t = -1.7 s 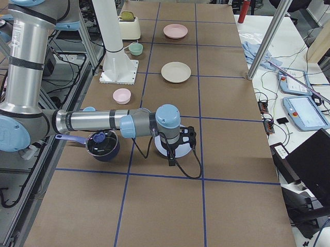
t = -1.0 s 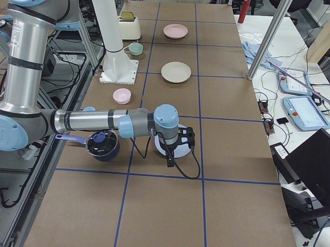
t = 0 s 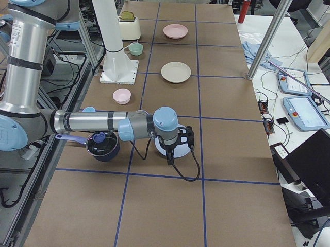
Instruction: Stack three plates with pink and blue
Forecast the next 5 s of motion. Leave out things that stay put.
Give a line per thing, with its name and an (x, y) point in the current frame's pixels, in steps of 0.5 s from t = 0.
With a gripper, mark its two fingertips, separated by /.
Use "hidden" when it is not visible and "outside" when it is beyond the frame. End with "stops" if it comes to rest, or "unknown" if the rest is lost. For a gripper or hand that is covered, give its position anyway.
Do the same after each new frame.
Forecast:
pink plate: (175, 31) (175, 31) (175, 31) (175, 31) (175, 31) (175, 31) (175, 31) (175, 31) (176, 32) (177, 34) (181, 39)
robot's left gripper: outside outside outside/(185, 1) (185, 4)/(183, 7) (183, 14)/(182, 17) (181, 21)/(180, 24) (179, 25)/(177, 28) (178, 27)/(176, 29) (177, 29)/(176, 30) (179, 29)/(179, 29) (185, 28)/(185, 29)

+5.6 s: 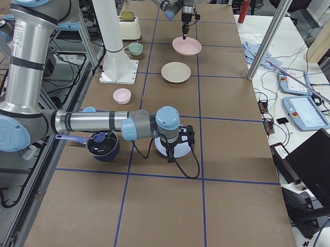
pink plate: (187, 46) (184, 53) (182, 61) (180, 67) (178, 70) (176, 72) stops
robot's left gripper: (184, 41)/(184, 42) (181, 53)/(181, 53) (179, 57)/(179, 57) (177, 60)/(177, 60) (175, 62)/(175, 62) (175, 62)/(175, 62) (176, 58)/(177, 59) (180, 50)/(181, 51) stops
robot's right gripper: (169, 142)/(171, 159) (169, 141)/(171, 158) (169, 141)/(171, 158) (169, 141)/(171, 158) (169, 141)/(171, 158) (169, 141)/(171, 158) (169, 137)/(171, 153) (171, 139)/(172, 154) (176, 146)/(176, 160) (175, 150)/(175, 162) (175, 155)/(175, 159)

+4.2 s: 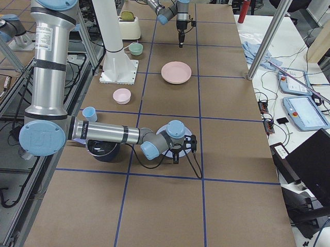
light blue plate: (175, 140) (175, 140) (175, 140) (176, 127) (181, 98) (187, 68) (182, 67) (176, 69) (176, 69) (176, 70) (176, 71)
robot's left gripper: (181, 49)/(181, 49) (181, 49)/(181, 49) (181, 48)/(181, 49) (181, 48)/(181, 48) (181, 47)/(182, 47) (184, 43)/(184, 44) (185, 42)/(185, 43) stops
robot's right gripper: (176, 148)/(176, 161) (175, 152)/(175, 162) (174, 156)/(174, 157) (176, 142)/(176, 143) (185, 110)/(185, 111) (184, 80)/(184, 80) (176, 77)/(176, 78) (172, 79)/(172, 79) (172, 78)/(172, 79) (174, 76)/(173, 81) (179, 78)/(176, 89)

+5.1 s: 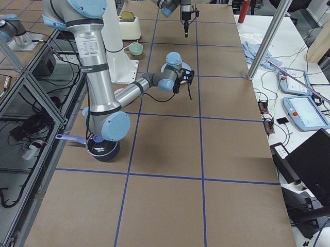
robot's left gripper: (186, 38)/(186, 39) (190, 23)/(190, 24) (193, 6)/(192, 8) outside/(192, 1) outside/(192, 2) stops
robot's right gripper: (181, 81)/(178, 92) (185, 106)/(183, 119) (185, 136)/(185, 152) (184, 151)/(186, 168) (182, 149)/(184, 167) (182, 146)/(184, 163) (181, 146)/(183, 163) (181, 145)/(182, 162) (180, 146)/(182, 163) (181, 144)/(183, 161) (179, 142)/(181, 159)

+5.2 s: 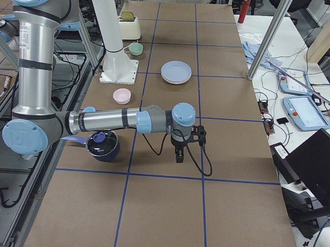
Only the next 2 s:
robot's right gripper: (177, 142)/(179, 159) (177, 141)/(178, 158) (178, 139)/(180, 156) (178, 137)/(180, 154) (178, 135)/(180, 153)

